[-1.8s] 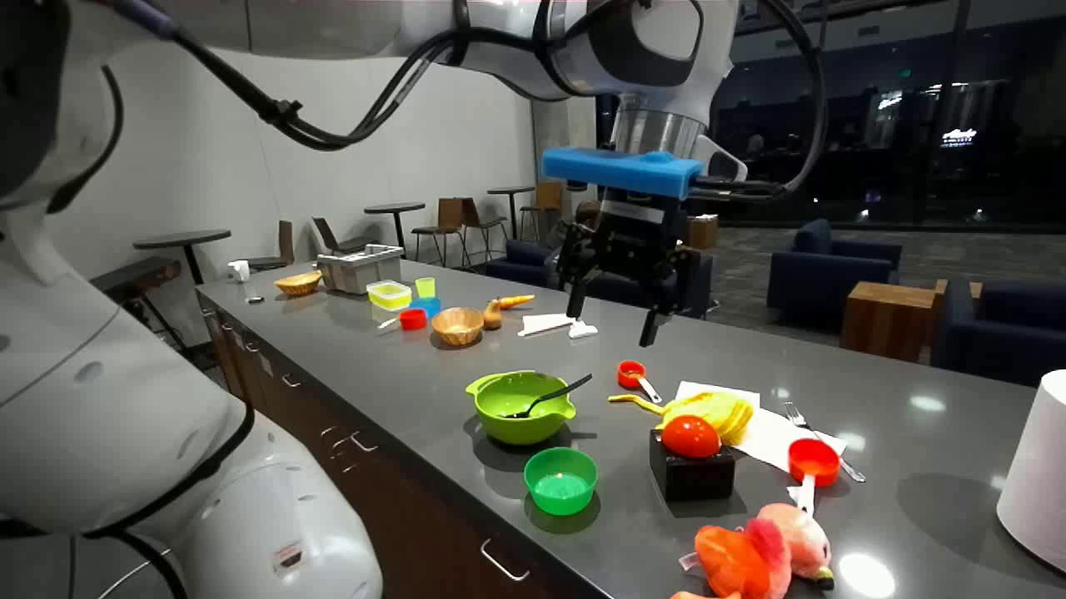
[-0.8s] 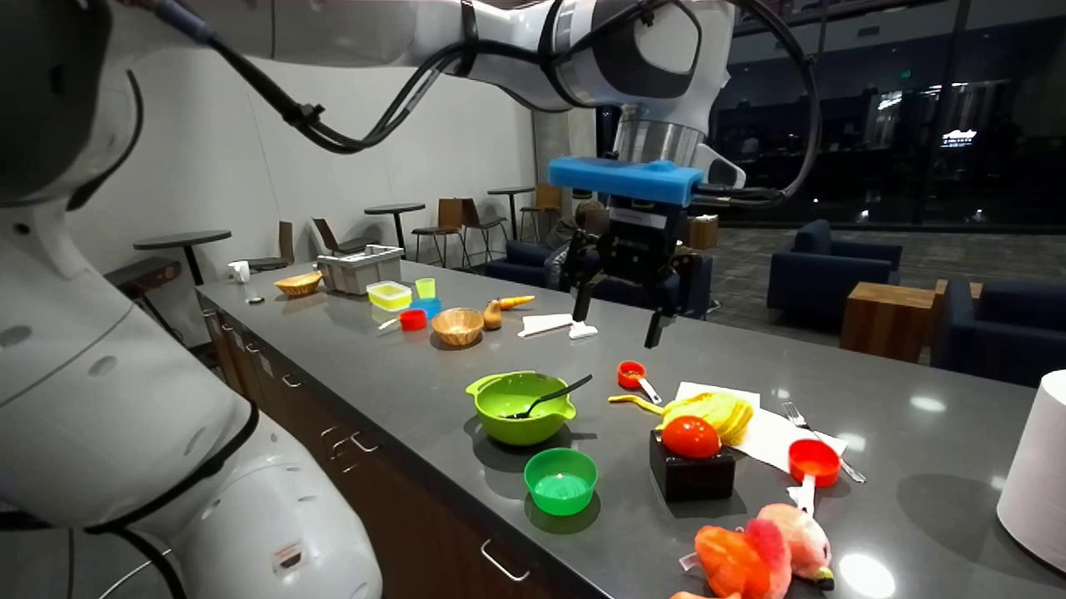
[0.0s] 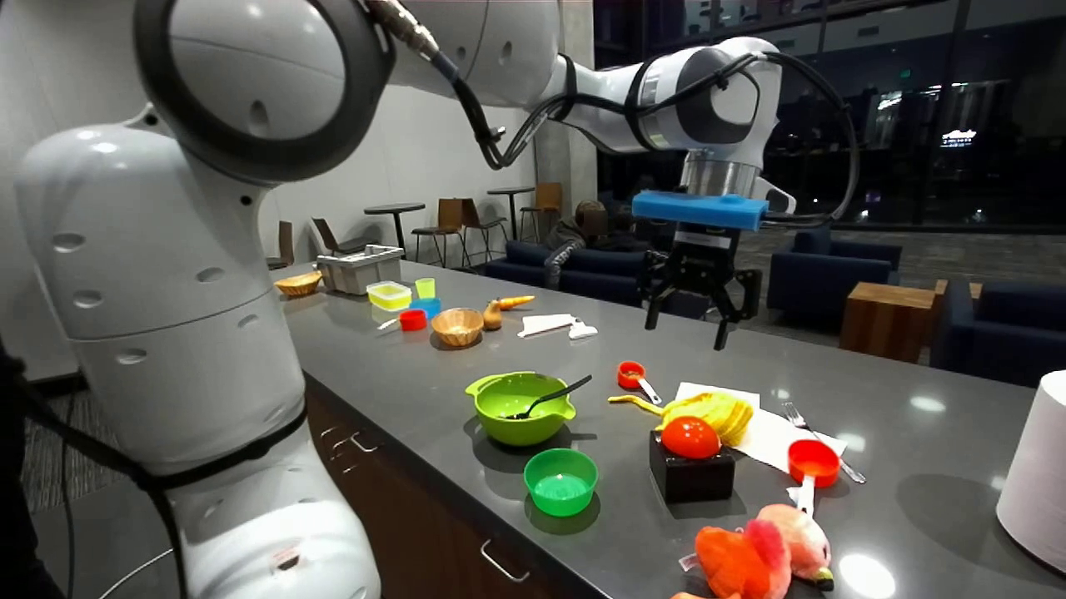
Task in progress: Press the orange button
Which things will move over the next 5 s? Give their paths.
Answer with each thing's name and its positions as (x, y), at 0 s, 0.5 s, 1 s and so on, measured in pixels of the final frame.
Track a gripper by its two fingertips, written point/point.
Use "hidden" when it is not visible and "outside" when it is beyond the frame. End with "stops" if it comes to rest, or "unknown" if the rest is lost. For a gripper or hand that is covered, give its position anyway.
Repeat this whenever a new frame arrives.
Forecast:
gripper: (717, 349)/(652, 330) (719, 346)/(655, 326) (734, 337)/(672, 323) (739, 321)/(686, 310) (734, 323)/(683, 311) (733, 327)/(682, 315) (722, 340)/(685, 329) (702, 343)/(695, 340) (691, 346)/(690, 346) stops

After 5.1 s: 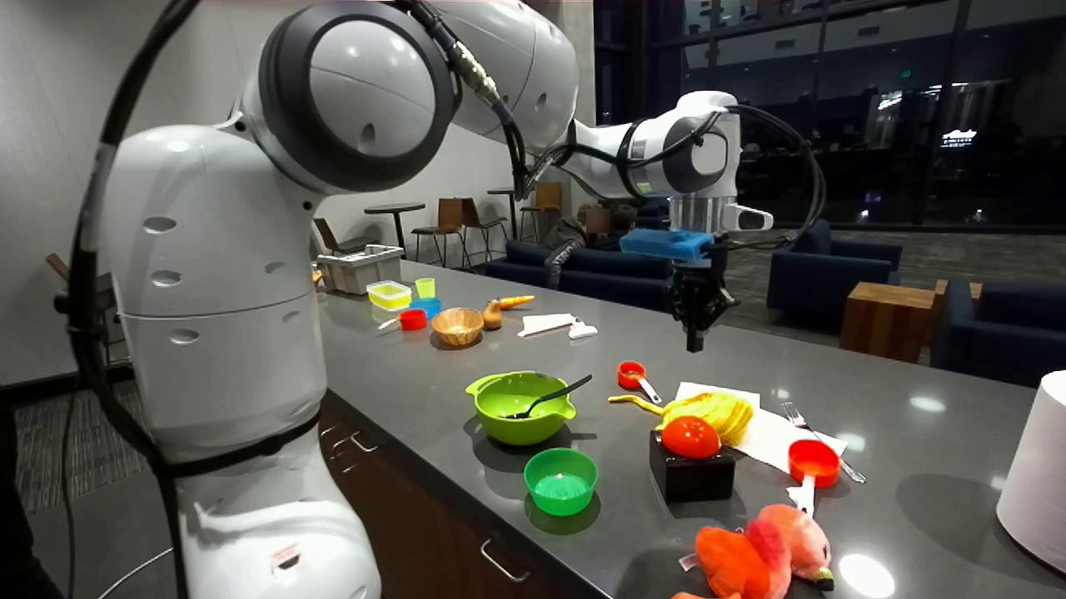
gripper: (695, 351)/(695, 351) (684, 346)/(680, 344) (757, 267)/(731, 268) (754, 276)/(753, 276) (741, 328)/(740, 328) (766, 336)/(738, 329) (766, 336)/(736, 329) (766, 336)/(736, 329) (766, 337)/(733, 329) (745, 356)/(697, 341) (732, 381)/(711, 372)

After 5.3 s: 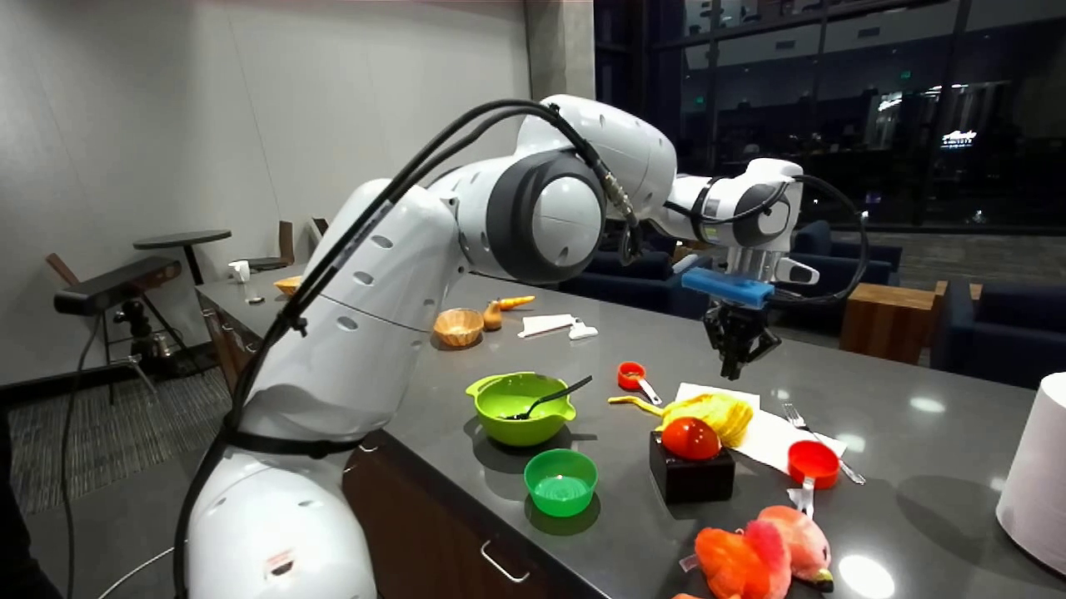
gripper: (733, 377)/(726, 374) (739, 387)/(739, 387) (707, 422)/(706, 422) (672, 430)/(672, 430) (664, 427)/(663, 426) (669, 426)/(669, 426) (675, 433)/(675, 432) (679, 433)/(679, 433) stops

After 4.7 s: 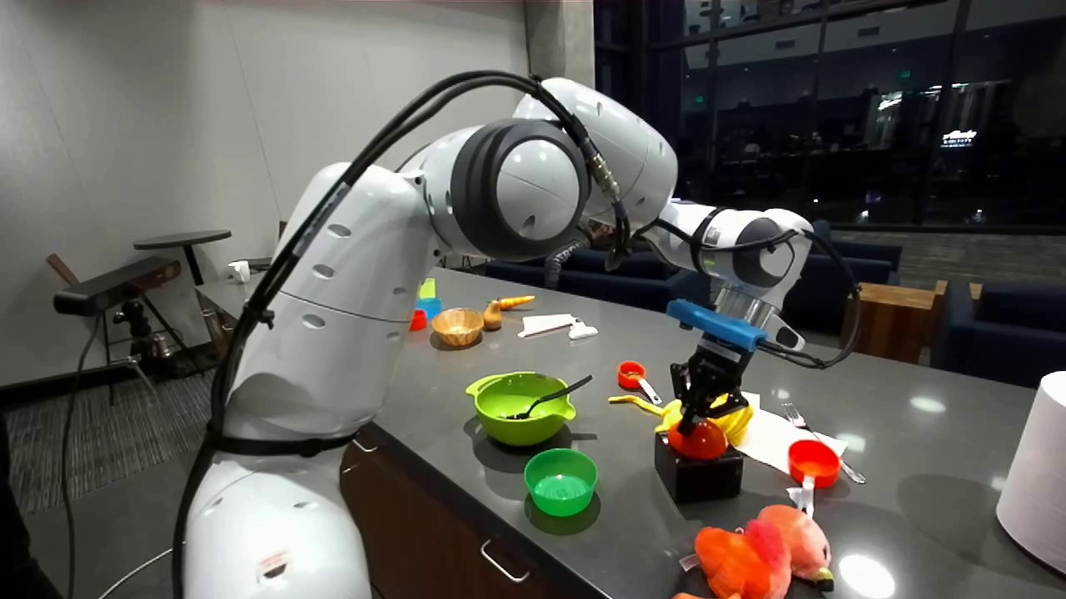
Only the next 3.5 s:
gripper: (683, 433)/(682, 433) (685, 431)/(684, 431) (689, 423)/(689, 423) (700, 403)/(699, 402) (725, 374)/(723, 373) (742, 359)/(712, 348) (720, 362)/(670, 344) (689, 375)/(639, 356)

